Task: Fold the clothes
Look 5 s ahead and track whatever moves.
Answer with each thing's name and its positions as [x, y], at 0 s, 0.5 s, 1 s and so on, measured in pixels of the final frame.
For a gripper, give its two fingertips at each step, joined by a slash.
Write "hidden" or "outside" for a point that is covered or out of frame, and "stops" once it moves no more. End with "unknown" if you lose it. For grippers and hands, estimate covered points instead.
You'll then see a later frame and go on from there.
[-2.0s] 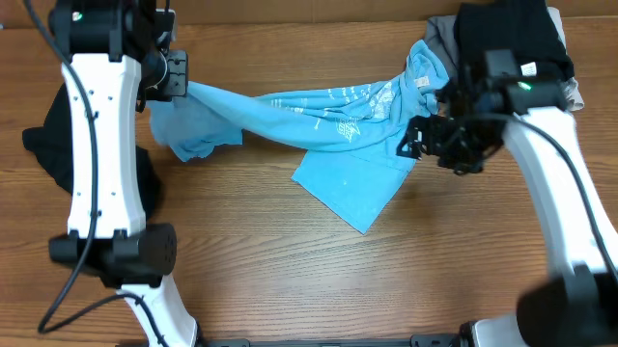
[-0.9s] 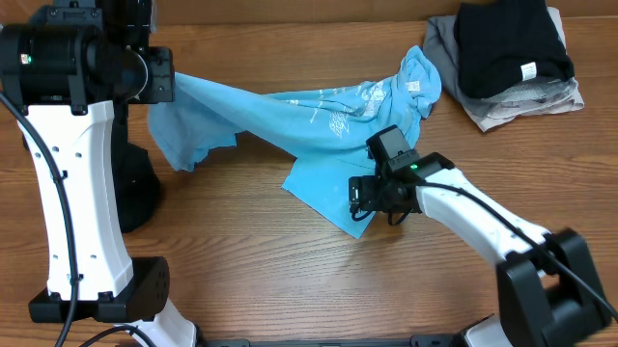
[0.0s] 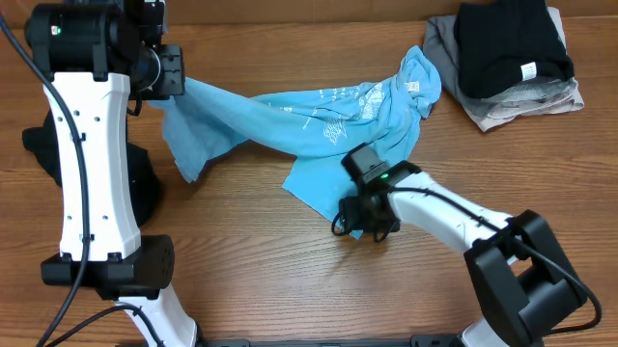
light blue T-shirt: [317, 132] [317, 132] [288, 117] [290, 103] [311, 185] [303, 124] [281, 54] [284, 44] [279, 47] [299, 52] [311, 158]
robot's left gripper: [163, 94]/[163, 94] [164, 94]/[165, 94] [136, 73]/[136, 73] [6, 112]/[6, 112] [2, 107]/[3, 107] outside outside [82, 28]/[82, 28] [94, 45]/[95, 45] outside outside
robot's right gripper: [344, 228]/[373, 226] [355, 233]/[355, 233] [423, 118]/[423, 118] [610, 33]/[610, 33] outside outside outside outside outside outside outside

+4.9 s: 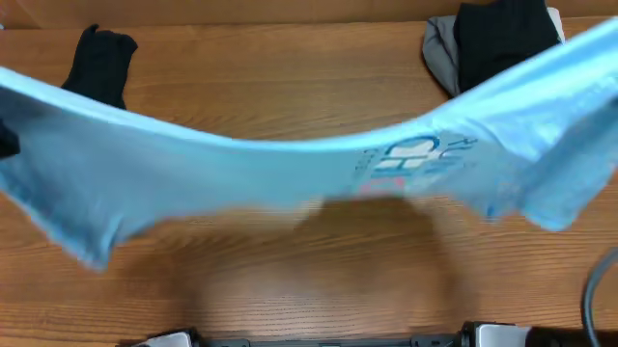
light blue T-shirt: [319, 162] [280, 140] [304, 29] [319, 12] [313, 47] [308, 83] [303, 119] [303, 136] [303, 147] [301, 153] [299, 135]
robot's left gripper: outside outside outside [66, 11]/[66, 11] [98, 86]/[99, 85] [117, 119]/[117, 119] [127, 192]/[127, 192] [139, 237]/[140, 237] [147, 263]/[147, 263] [168, 273]/[168, 273] [153, 249]/[154, 249]
robot's right gripper: outside outside outside outside outside [509, 34]/[509, 34] [501, 162]/[501, 162] [491, 217]/[491, 217] [488, 228]/[488, 228] [483, 219]/[483, 219] [473, 147]/[473, 147]

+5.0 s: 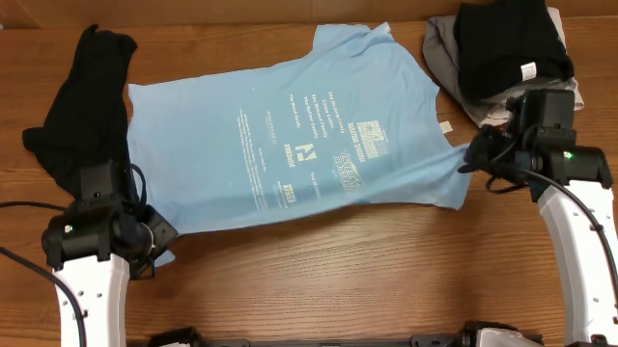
robot's left gripper: [153, 249]/[154, 249] [153, 239]/[153, 239] [151, 222]/[151, 222] [147, 196]/[147, 196] [147, 198]/[147, 198] [137, 183]/[137, 183] [138, 177]/[138, 177] [145, 182]/[146, 182] [145, 177]/[145, 177] [131, 184]/[158, 168] [99, 172]/[145, 149]
robot's right gripper: [473, 147]/[473, 147] [460, 123]/[460, 124] [450, 116]/[450, 116] [434, 118]/[434, 118] [433, 119]/[433, 119] [433, 119]/[433, 119] [434, 116]/[434, 116] [437, 104]/[437, 104] [439, 93]/[439, 93] [431, 88]/[448, 90] [420, 93]/[461, 99]

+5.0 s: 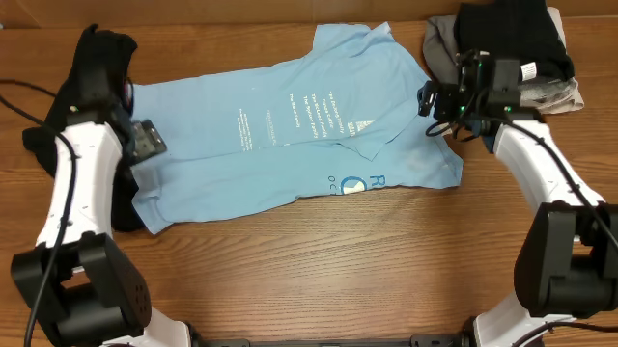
crumpled black garment: [95, 141] [95, 141] [95, 141] [95, 141] [94, 141] [93, 141] [93, 141] [82, 141] [77, 142] stops
robot's left gripper: [99, 172]/[145, 149] [92, 188]/[131, 157] [132, 214]/[142, 205] [124, 215]/[136, 204] [101, 205]/[117, 190] [83, 208]/[102, 188] [92, 209]/[116, 185] [67, 218]/[89, 189] [46, 225]/[77, 190] [26, 198]/[64, 164] [60, 87]/[114, 65]
robot's right gripper: [420, 93]/[461, 99] [425, 81]/[467, 88] [424, 81]/[467, 88] [424, 81]/[467, 88] [424, 81]/[467, 88] [424, 82]/[466, 89] [424, 83]/[466, 89] [424, 83]/[466, 89] [424, 83]/[466, 89] [422, 83]/[464, 89] [446, 70]/[496, 78]

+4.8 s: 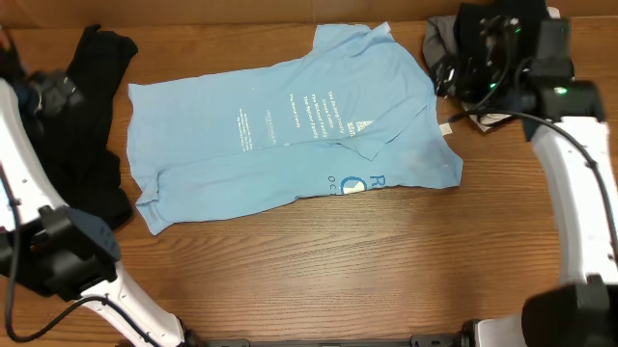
light blue T-shirt: [297, 127] [297, 127] [297, 127] [297, 127] [297, 127] [292, 130] [285, 133] [285, 133] [286, 133] [299, 144] [325, 166]
robot's left gripper: [30, 138]/[77, 107] [112, 79]/[171, 68] [124, 166]/[186, 151] [164, 235]/[207, 209] [152, 245]/[185, 218] [155, 235]/[171, 223] [152, 235]/[153, 235] [154, 236]/[154, 236] [167, 248]/[167, 248] [167, 250]/[167, 249] [153, 255]/[153, 255]
robot's right gripper: [431, 72]/[476, 79] [470, 82]/[526, 96] [502, 131]/[560, 161] [449, 147]/[497, 169] [431, 146]/[477, 164] [435, 147]/[482, 165] [431, 164]/[468, 178] [421, 181]/[421, 181] [419, 189]/[420, 189] [431, 212]/[431, 212] [480, 251]/[480, 251]

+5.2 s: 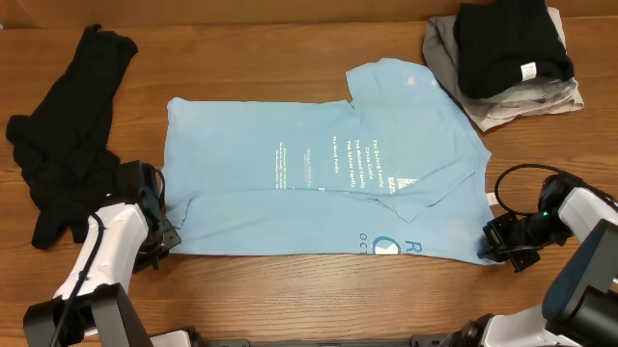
robot's left gripper: [149, 258]/[149, 258] [150, 261]/[155, 257] [142, 255]/[179, 231] [125, 117]/[173, 106] [146, 96]/[183, 90] [163, 108]/[195, 105] [177, 110]/[177, 110] [165, 123]/[165, 123] [167, 135]/[167, 135] stops
robot's right gripper: [481, 256]/[481, 256] [491, 248]/[492, 250] [501, 170]/[518, 185] [448, 112]/[492, 130] [447, 115]/[491, 132] [451, 116]/[488, 131] [455, 110]/[486, 122] [414, 71]/[445, 76] [402, 66]/[436, 68] [396, 70]/[423, 70] [398, 71]/[418, 71]

